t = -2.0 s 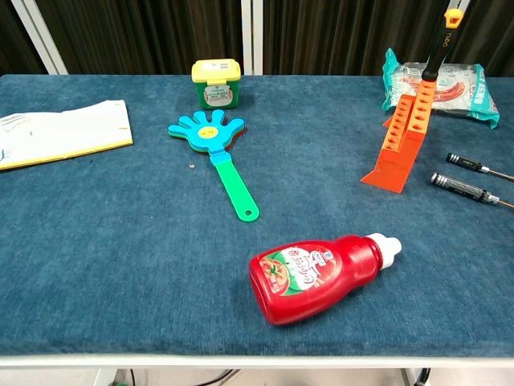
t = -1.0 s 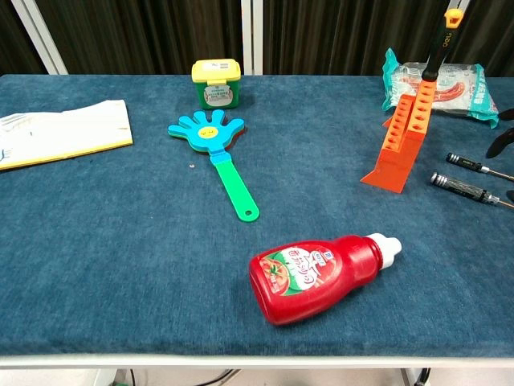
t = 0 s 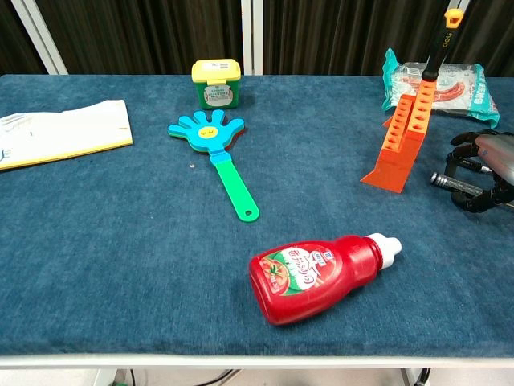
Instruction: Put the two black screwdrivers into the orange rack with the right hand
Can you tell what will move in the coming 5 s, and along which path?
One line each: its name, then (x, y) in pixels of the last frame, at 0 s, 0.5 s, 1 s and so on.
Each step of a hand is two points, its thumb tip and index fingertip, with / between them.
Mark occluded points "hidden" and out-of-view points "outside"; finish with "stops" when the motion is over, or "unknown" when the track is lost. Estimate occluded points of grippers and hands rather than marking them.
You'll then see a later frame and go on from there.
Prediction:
large black screwdriver: (471, 191) (474, 181) (503, 129) (498, 61) (471, 30) (461, 32) (460, 34) (465, 34) (470, 35) (466, 35) (454, 36)
right robot hand: (454, 196)/(447, 178) (459, 184)/(451, 167) (508, 122)/(500, 111) outside outside outside (480, 3)/(470, 0) (480, 6)/(472, 0) (488, 4)/(479, 0) (480, 5)/(474, 0) (463, 7)/(462, 1)

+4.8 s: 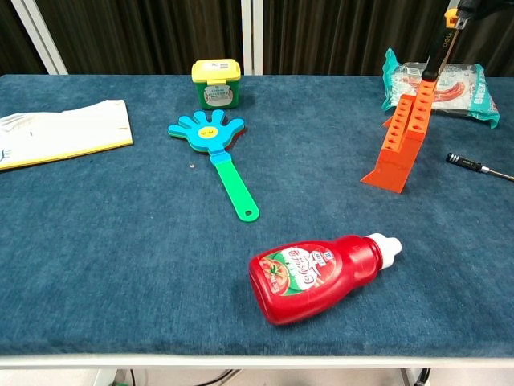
large black screwdriver: (457, 34) (449, 40) (443, 45) (440, 48) (437, 60) (435, 67) stops
right robot hand: (464, 7)/(464, 0) (462, 6)/(458, 4) (459, 6)/(451, 9) (451, 15)/(448, 17) (446, 26)/(451, 17) (457, 16)/(460, 9) outside outside (504, 146)/(498, 130) (469, 161)/(465, 147) (464, 164)/(460, 153)

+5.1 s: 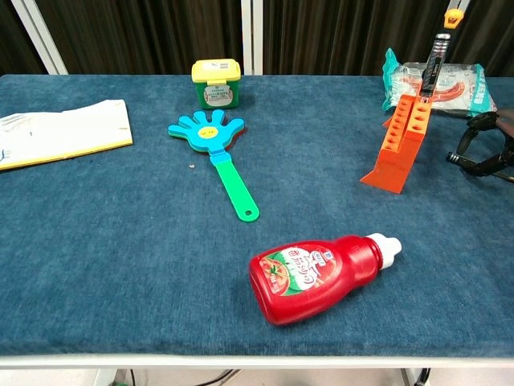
small black screwdriver: (479, 167) (479, 167) (479, 157) (498, 85) (479, 55) (450, 53) (444, 59) (434, 73) (426, 84) (422, 90) (413, 106)
right robot hand: (463, 164)/(459, 154) (462, 165)/(459, 155) (464, 153)/(462, 142) (499, 65)/(493, 58) (487, 31)/(477, 27) (456, 26)/(444, 36) (447, 38)/(437, 51) (437, 53)/(427, 66) (428, 66)/(418, 80) (422, 77)/(414, 84) (450, 56)/(437, 49)

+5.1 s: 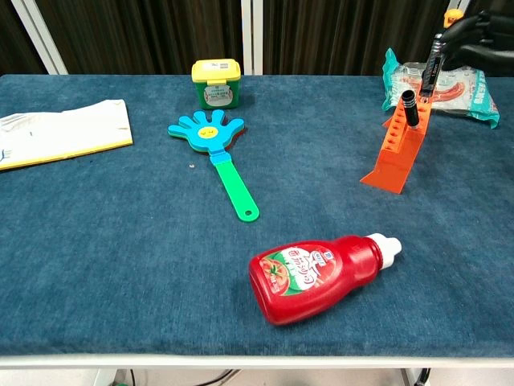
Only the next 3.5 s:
small black screwdriver: (411, 109) (411, 109) (411, 109) (411, 109) (415, 107) (423, 109) stops
right robot hand: (456, 52)/(442, 42) (468, 58)/(472, 3) (402, 101)/(391, 81) (371, 111)/(369, 103) (395, 102)/(393, 94) (409, 93)/(407, 85) (459, 50)/(458, 12) outside

